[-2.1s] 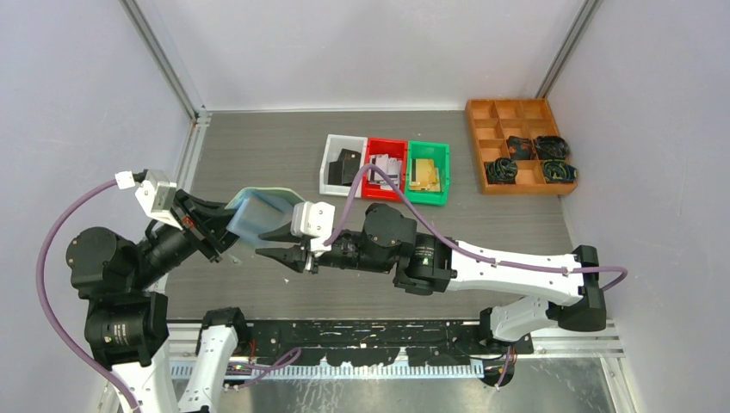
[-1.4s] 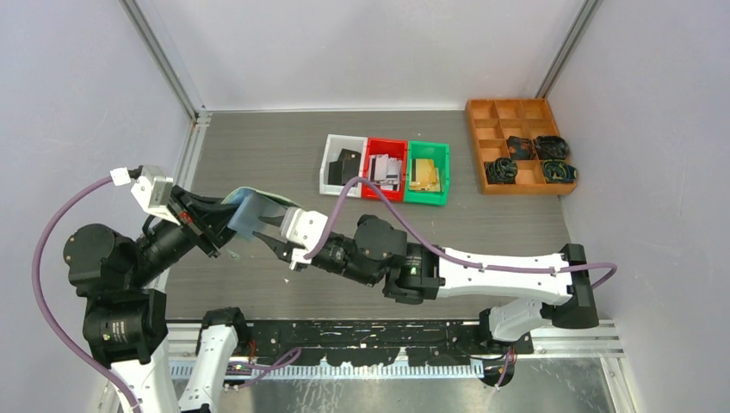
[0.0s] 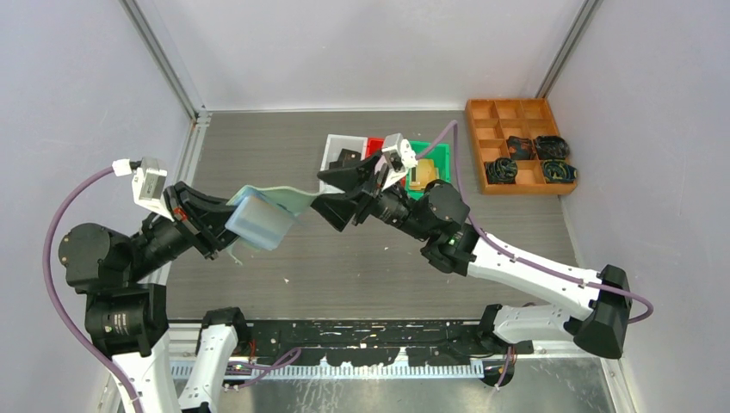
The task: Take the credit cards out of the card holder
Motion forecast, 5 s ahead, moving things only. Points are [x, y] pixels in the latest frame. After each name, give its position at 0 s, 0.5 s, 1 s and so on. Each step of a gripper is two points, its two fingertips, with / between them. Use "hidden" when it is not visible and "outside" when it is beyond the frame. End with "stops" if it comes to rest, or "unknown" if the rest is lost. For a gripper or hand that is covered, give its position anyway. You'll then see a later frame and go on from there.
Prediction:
green card holder with blue sleeves: [267, 216] [267, 214] [267, 210] [268, 205] [270, 199] [272, 201] [284, 210] [306, 222] [307, 227] [305, 230] [303, 231]
robot's left gripper: [262, 204]/[263, 205] [260, 202]/[262, 203] [259, 198]/[260, 199] [259, 197]/[260, 198] [260, 198]/[261, 199] [263, 203]/[264, 204] [263, 208]/[269, 217] [273, 226]/[276, 233] [275, 238]/[277, 250] [273, 252]/[276, 266] [274, 248]/[276, 258]
robot's right gripper: [305, 196]/[317, 173] [306, 223]/[319, 192] [284, 226]/[291, 193] [276, 220]/[280, 189] [281, 188]/[286, 167] [291, 173]/[291, 163] [303, 187]/[303, 186] [324, 202]/[324, 201] [322, 202]/[322, 201] [321, 204]/[321, 203] [316, 206]/[316, 206]

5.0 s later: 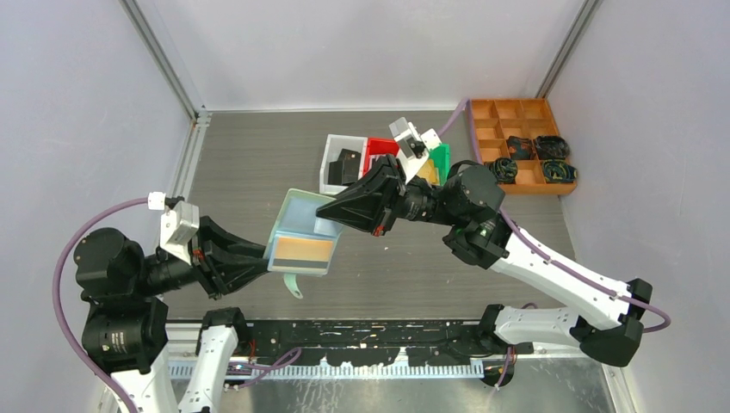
green card holder with blue sleeves: [303, 232] [301, 230] [299, 228] [295, 226] [291, 227] [287, 226] [280, 223] [256, 202] [248, 226] [257, 234] [273, 230]
silver credit card: hidden hidden hidden hidden hidden hidden hidden hidden hidden [274, 228] [289, 222]
robot's left gripper: [274, 250]/[276, 260] [272, 244]/[276, 254] [274, 255]/[278, 269] [274, 255]/[276, 268] [274, 255]/[276, 266] [270, 238]/[273, 247] [266, 220]/[269, 224] [241, 195]/[243, 196] [232, 226]/[234, 227] [248, 232]/[249, 233] [260, 227]/[261, 228]
robot's right gripper: [317, 206]/[317, 206] [315, 204]/[315, 204] [318, 201]/[318, 201] [312, 200]/[312, 199] [309, 199]/[309, 199] [304, 199]/[304, 198] [294, 203]/[294, 203] [292, 207]/[296, 192] [295, 213]/[307, 196] [288, 231]/[296, 212] [291, 231]/[291, 221]

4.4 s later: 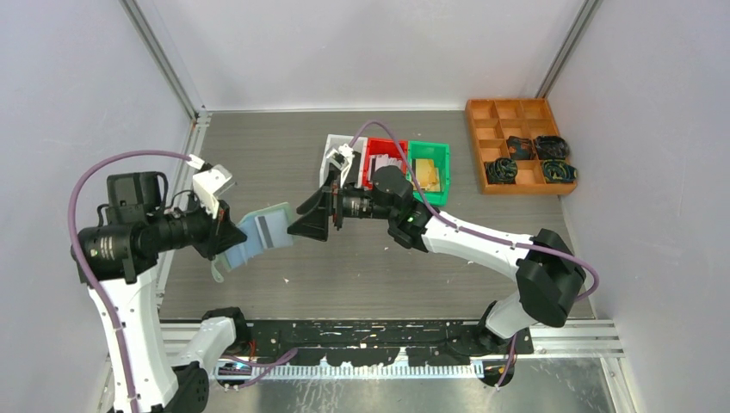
green card holder with blue sleeves: [254, 235] [270, 228] [288, 236] [290, 242] [291, 248] [289, 247] [287, 249] stops
silver credit card: [271, 229] [286, 220] [302, 231] [303, 237] [303, 242] [302, 241] [301, 243] [299, 248] [299, 250] hidden hidden
robot's left gripper: [244, 233]/[246, 235] [258, 226]/[260, 228] [270, 236]/[270, 238] [272, 249]/[273, 251] [272, 247]/[272, 249] [271, 246]/[272, 248] [271, 247]/[272, 249] [271, 245]/[272, 247] [271, 244]/[272, 246] [271, 244]/[272, 246] [266, 239]/[268, 240]
robot's right gripper: [288, 228]/[297, 210] [290, 232]/[291, 220] [305, 212]/[303, 211] [309, 222]/[307, 221] [318, 227]/[314, 225] [315, 235]/[314, 233] [315, 236]/[314, 234] [321, 249]/[320, 247] [318, 257]/[320, 234] [323, 264]/[324, 226] [303, 264]/[320, 222]

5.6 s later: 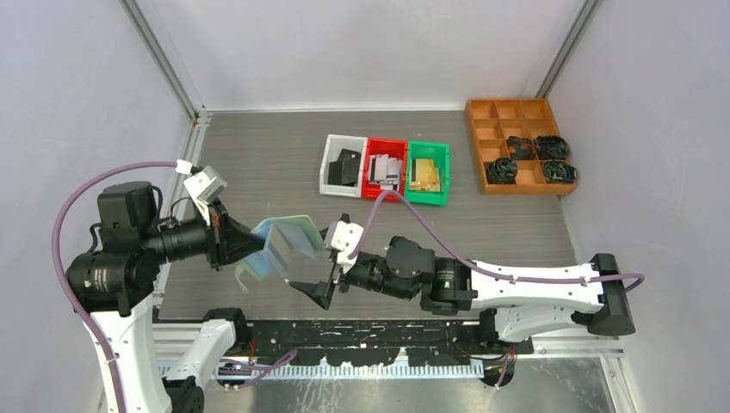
green card holder with blue sleeves: [282, 245] [279, 247] [278, 247] [278, 246] [276, 247] [278, 248] [281, 244] [284, 240] [291, 237] [290, 227] [271, 212]
silver credit card: hidden hidden hidden hidden hidden [274, 250] [281, 248] [286, 246] [293, 245] [287, 233] [266, 220]
robot's left gripper: [266, 238]/[267, 240] [265, 238]/[267, 239] [265, 237]/[266, 239] [265, 237]/[266, 239] [265, 237]/[266, 239] [266, 238]/[267, 240] [268, 242]/[269, 243] [264, 238]/[273, 254] [260, 216]/[273, 231] [257, 204]/[270, 220] [267, 216]/[275, 228]
robot's right gripper: [290, 281]/[307, 236] [285, 277]/[304, 235] [283, 272]/[305, 228] [282, 275]/[303, 230] [281, 271]/[299, 234] [292, 254]/[305, 232] [302, 246]/[306, 238] [306, 242]/[306, 241] [321, 231]/[322, 229] [319, 223]/[320, 222] [301, 212]/[302, 210]

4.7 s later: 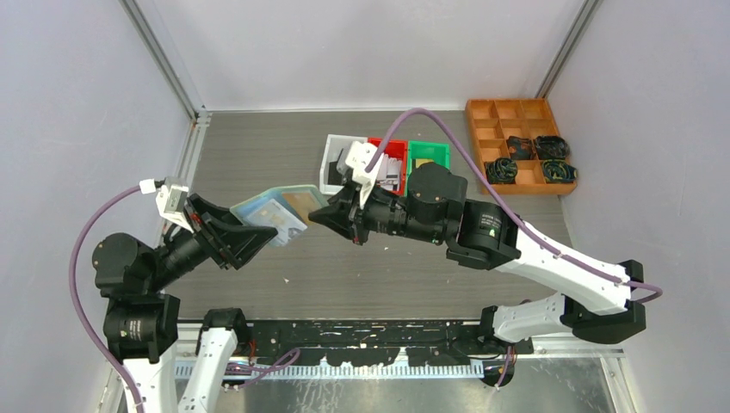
green card holder with blue sleeves: [278, 213] [264, 211] [267, 214] [272, 216] [276, 216] [272, 218] [279, 219] [284, 221] [288, 221] [290, 218] [285, 215]
silver credit card: [275, 221] [257, 219] [261, 221] [263, 221] [266, 220] [270, 221] [272, 223] [280, 224] [287, 223] [290, 221] [290, 216]
robot's left gripper: [265, 213]/[275, 225] [271, 218]/[276, 230] [268, 220]/[270, 222] [271, 225]/[273, 227] [268, 223]/[271, 223] [276, 227]/[277, 228] [278, 228]/[279, 229] [278, 228]/[280, 229] [283, 219]/[284, 220] stops
robot's right gripper: [310, 213]/[310, 212] [292, 214]/[293, 213] [294, 209]/[295, 208] [313, 188]/[325, 170] [322, 175]/[326, 169] [289, 209]/[290, 210] [286, 224]/[285, 225] [285, 226]/[285, 226] [300, 225]/[300, 225] [303, 221]/[303, 221] [311, 219]/[311, 219]

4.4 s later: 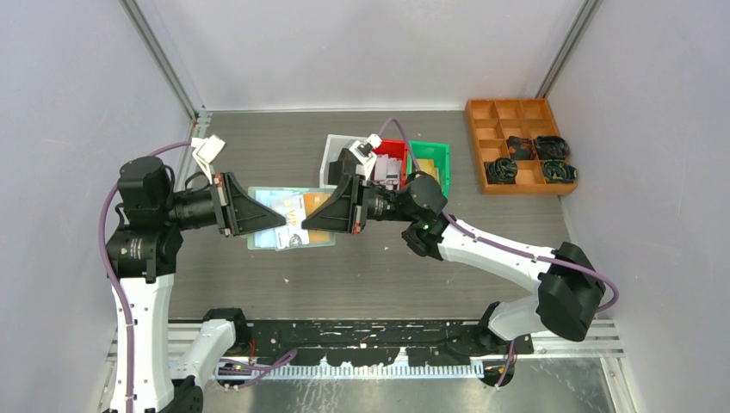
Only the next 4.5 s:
green card holder with blue sleeves: [291, 218] [286, 215] [280, 212] [278, 210] [277, 209] [275, 210] [274, 211] [273, 212] [274, 207] [276, 197]
silver credit card: [290, 221] [290, 217] [291, 212] [320, 195] [371, 168] [409, 168] [407, 164] [389, 163] hidden hidden
robot's left gripper: [284, 217]/[284, 218] [281, 217]/[281, 218] [275, 212]/[276, 213] [273, 212]/[274, 214] [270, 211]/[271, 212] [267, 208]/[269, 209] [267, 211]/[269, 212] [265, 211]/[267, 213] [265, 213]/[266, 215] [270, 204]/[271, 205]
robot's right gripper: [303, 222]/[303, 222] [310, 219]/[310, 219] [299, 228]/[296, 227] [297, 219]/[296, 219] [358, 189]/[358, 189] [418, 184]/[418, 184] [408, 168]/[408, 168] [377, 163]/[378, 163] [379, 162]/[388, 164] [347, 154]/[359, 154]

